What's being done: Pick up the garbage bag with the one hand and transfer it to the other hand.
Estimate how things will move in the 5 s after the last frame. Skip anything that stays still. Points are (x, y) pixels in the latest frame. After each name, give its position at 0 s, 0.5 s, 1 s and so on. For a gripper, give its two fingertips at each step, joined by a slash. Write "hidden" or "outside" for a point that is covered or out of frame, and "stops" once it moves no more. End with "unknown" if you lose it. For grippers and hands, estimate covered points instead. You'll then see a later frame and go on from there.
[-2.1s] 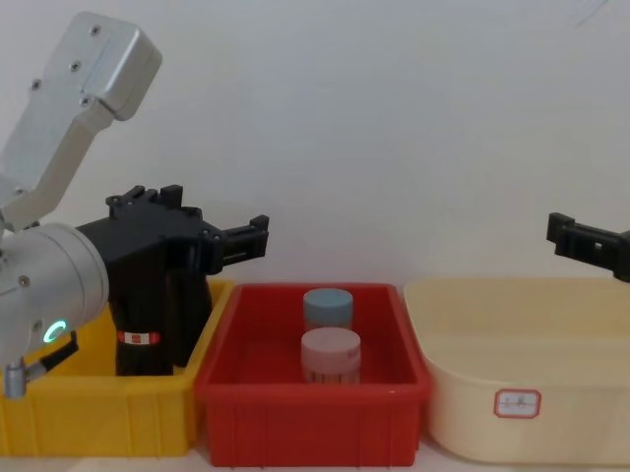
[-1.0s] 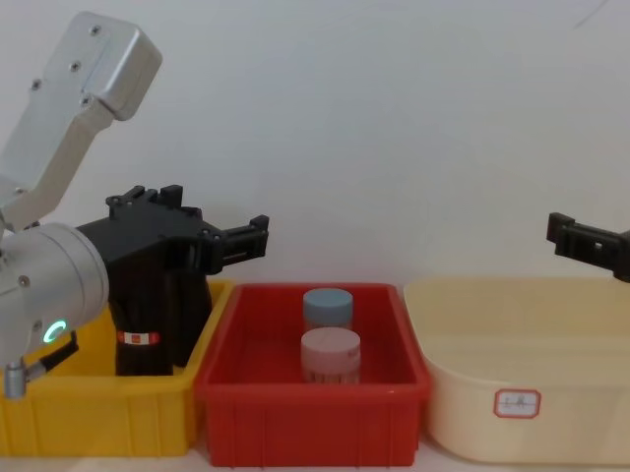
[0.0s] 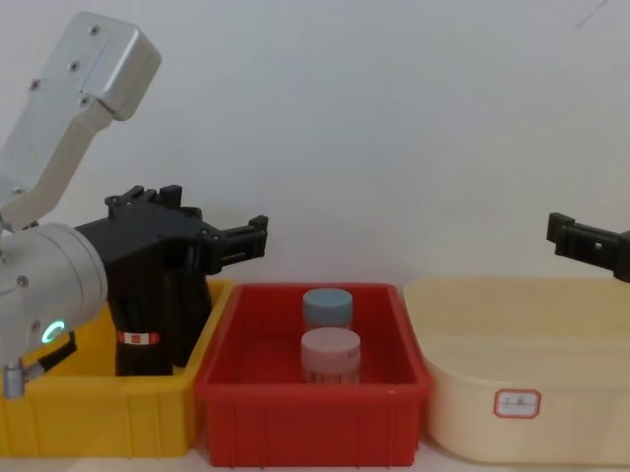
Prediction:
robot's left gripper: (179, 194)/(260, 227) (153, 207)/(231, 237) (94, 213)/(171, 240) (71, 225)/(142, 249) (69, 238)/(138, 260) (64, 247)/(132, 267) (71, 252)/(138, 271) (94, 254)/(159, 271) (122, 249)/(186, 265) (133, 245)/(192, 262) (147, 247)/(182, 257)

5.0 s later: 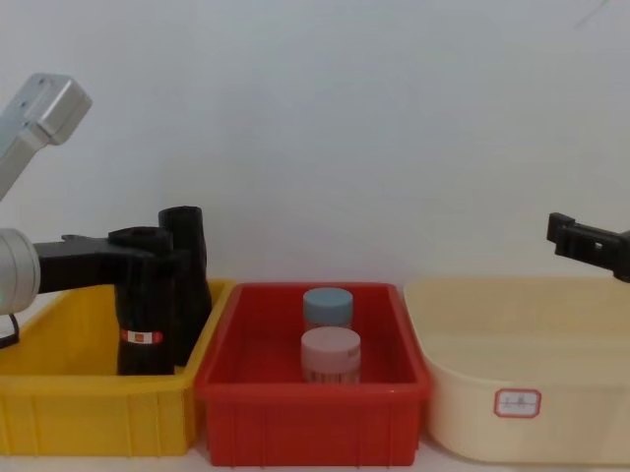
black garbage bag roll with red label: (145, 317) (145, 317) (145, 316) (142, 310) (134, 276) (142, 218) (168, 181) (207, 176) (248, 177) (288, 178) (311, 183)
robot's left gripper: (147, 247)/(182, 257) (148, 246)/(182, 257) (149, 246)/(182, 256) (145, 246)/(179, 255) (132, 204)/(166, 210) (137, 142)/(170, 145) (166, 102)/(198, 103) (213, 89)/(245, 88) (255, 90)/(287, 88) (293, 97)/(326, 95) (316, 101)/(350, 99)
robot's right gripper: (550, 221)/outside (550, 221)/outside (550, 221)/outside (547, 230)/outside (505, 297)/(583, 279) (473, 316)/(543, 285) (443, 273)/(511, 232) (403, 286)/(468, 245) (375, 285)/(439, 246) (348, 274)/(413, 237) (326, 264)/(390, 229)

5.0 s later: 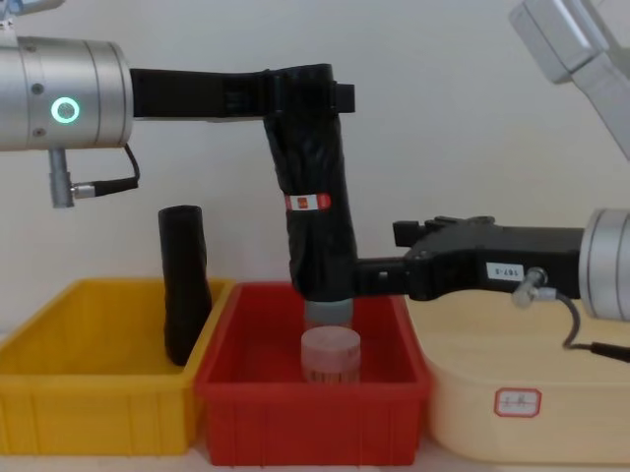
black garbage bag roll with red label: (311, 183) (330, 185) (337, 188) (337, 188) (339, 186) (353, 182) (375, 176) (396, 171) (474, 187) (542, 208) (570, 232)
robot's left gripper: (316, 101)/(350, 99) (335, 103)/(369, 100) (342, 105)/(376, 102) (343, 106)/(377, 103) (343, 105)/(377, 102) (340, 105)/(381, 102) (327, 106)/(392, 101) (313, 100)/(375, 93) (269, 94)/(329, 84) (217, 106)/(279, 101) (172, 136)/(239, 139)
robot's right gripper: (326, 264)/(390, 229) (314, 248)/(378, 217) (308, 242)/(370, 215) (306, 239)/(364, 218) (319, 234)/(349, 223) (321, 232)/(349, 222) (337, 221)/(366, 213) (372, 216)/(401, 210) (450, 225)/(480, 220) (520, 247)/(551, 243) (549, 269)/(580, 264)

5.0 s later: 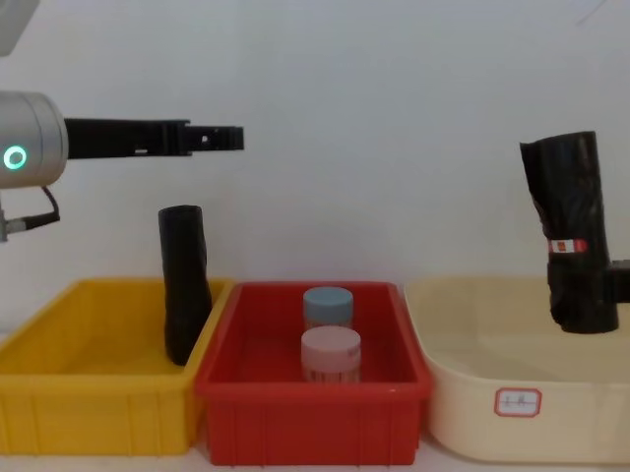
black garbage bag roll with red label: (570, 232) (530, 352) stops
robot's left gripper: (172, 136)/(239, 139) (147, 157)/(216, 163) (139, 163)/(210, 170) stops
robot's right gripper: (549, 269)/(580, 264) (544, 281)/(605, 272) (535, 285)/(603, 274) (469, 290)/(531, 271) (424, 274)/(482, 247) (393, 270)/(450, 240) (356, 293)/(412, 261) (333, 314)/(388, 278) (316, 334)/(370, 296) (303, 348)/(355, 309) (297, 361)/(347, 320)

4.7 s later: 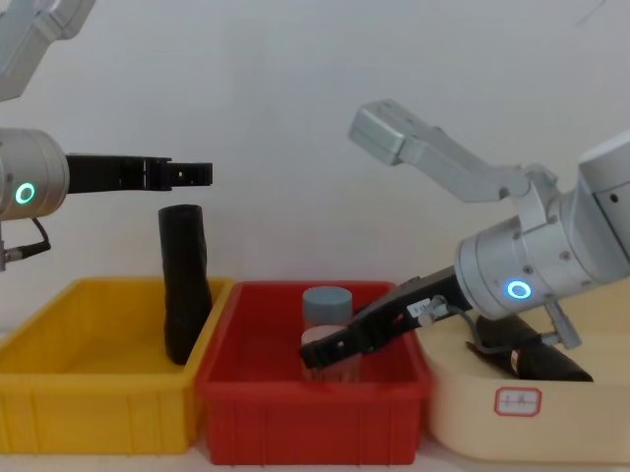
toothpick jar with pink lid: (331, 375) (331, 375) (332, 372) (336, 354) (363, 284) (440, 234) (533, 230) (612, 285) (628, 331) (628, 346) (628, 346)
robot's left gripper: (136, 165)/(207, 172) (136, 165)/(207, 172) (136, 165)/(207, 172) (136, 165)/(207, 172) (136, 165)/(207, 172) (136, 165)/(207, 172) (136, 165)/(207, 172) (136, 165)/(207, 172) (136, 165)/(207, 172) (141, 164)/(211, 172) (179, 158)/(246, 166)
robot's right gripper: (299, 355)/(351, 315) (296, 366)/(346, 325) (303, 365)/(336, 337) (304, 352)/(339, 326) (333, 266)/(370, 248) (409, 184)/(449, 175) (517, 202)/(562, 195) (597, 261)/outside outside outside (603, 234)/outside

